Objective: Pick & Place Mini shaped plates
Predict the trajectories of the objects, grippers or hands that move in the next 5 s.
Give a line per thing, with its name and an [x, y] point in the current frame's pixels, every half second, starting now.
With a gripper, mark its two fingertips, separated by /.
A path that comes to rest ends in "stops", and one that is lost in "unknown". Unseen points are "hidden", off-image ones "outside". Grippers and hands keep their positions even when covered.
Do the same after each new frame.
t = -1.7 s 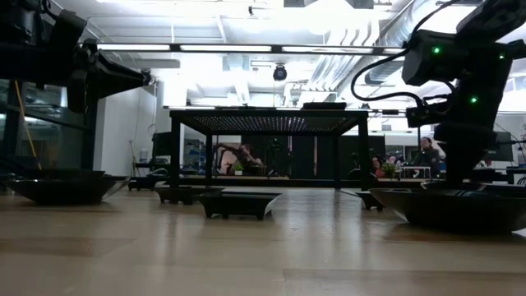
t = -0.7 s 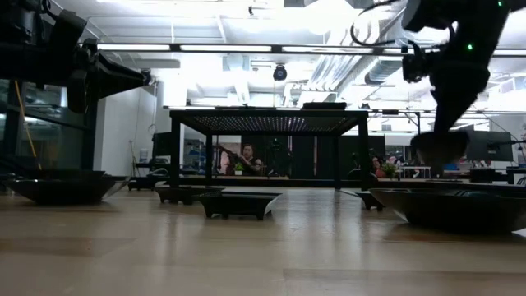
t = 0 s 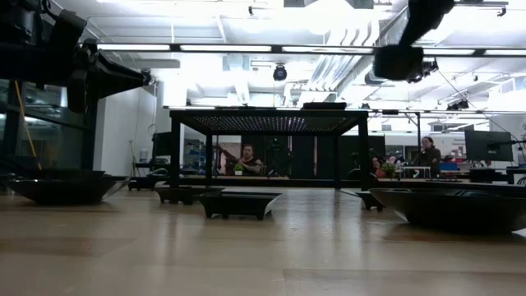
small black oval dish: [399, 63] [352, 54] [307, 50] [278, 71] [268, 86] [270, 98] [270, 105] stops
robot's right gripper: [396, 53]/[396, 53] [356, 34]/[356, 34] [308, 40]/[308, 40] [279, 66]/[279, 66] [269, 80]/[269, 80] [271, 94]/[271, 94] [273, 106]/[273, 106] [275, 107]/[275, 107] [277, 108]/[275, 106] [276, 92]/[274, 90] [290, 54]/[287, 54]

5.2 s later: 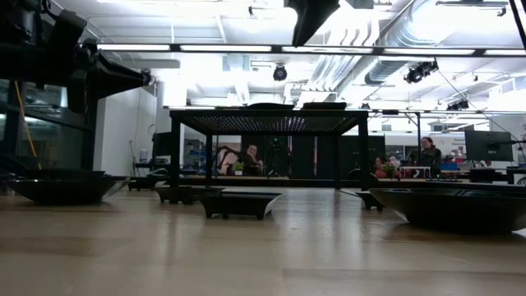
robot's right gripper: [300, 46]/[296, 48] [329, 41]/[322, 44] outside/[344, 5] [427, 34]/[407, 47] [507, 104]/[484, 120] [511, 153]/[497, 164] [508, 179]/[500, 188] [491, 192]/[486, 199] [488, 202]/[483, 209] [485, 199]/[481, 203] [483, 200]/[482, 201]

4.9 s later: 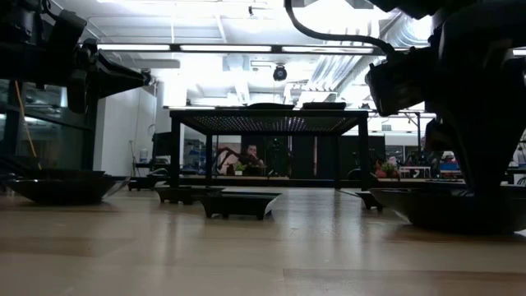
black leaf-shaped dish: [464, 210] [498, 212] [499, 204] [471, 154] [420, 87] [345, 12] [316, 2] [275, 41] [273, 73] [271, 99] [271, 102]
robot's right gripper: [484, 199]/[481, 202] [483, 200]/[483, 200] [475, 177]/[475, 177] [471, 159]/[471, 159] [403, 83]/[403, 83] [347, 30]/[347, 30] [312, 11]/[312, 11] [278, 47]/[278, 47] [276, 82]/[276, 82] [283, 100]/[283, 100] [283, 100]/[283, 100]

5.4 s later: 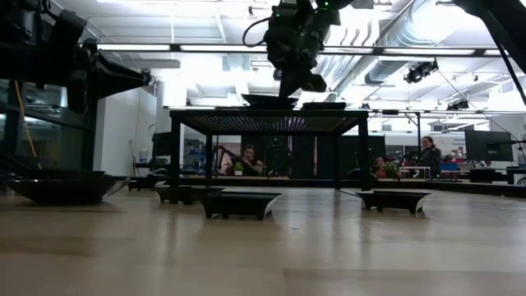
robot's right gripper: [281, 99]/[281, 99] [285, 102]/[285, 102] [284, 101]/[284, 101] [284, 101]/[284, 101] [282, 99]/[285, 102] [286, 94]/[290, 99] [308, 73]/[311, 79] [331, 39]/[329, 48] [343, 10]/[338, 19] [387, 37]/[378, 45] outside/[514, 125]

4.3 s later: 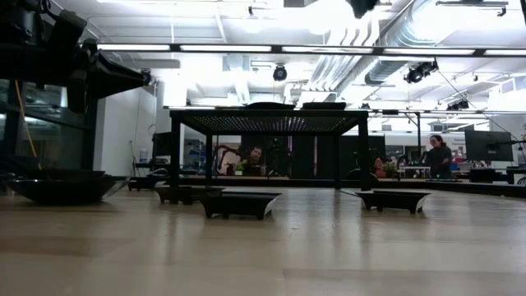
robot's right gripper: [368, 13]/[360, 21] [461, 91]/[448, 97] outside outside outside outside outside outside stops

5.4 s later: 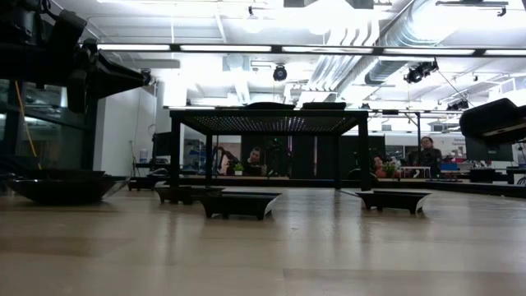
black leaf-shaped dish: hidden hidden hidden hidden hidden [279, 33] [269, 44] [260, 59] [263, 80] [267, 93] [269, 93]
robot's right gripper: outside outside outside [356, 8]/[356, 8] outside [288, 34]/[288, 34] [268, 53]/[268, 53] [268, 65]/[268, 65] [272, 86]/[272, 86] [278, 97]/[278, 97] [280, 96]/[280, 96]

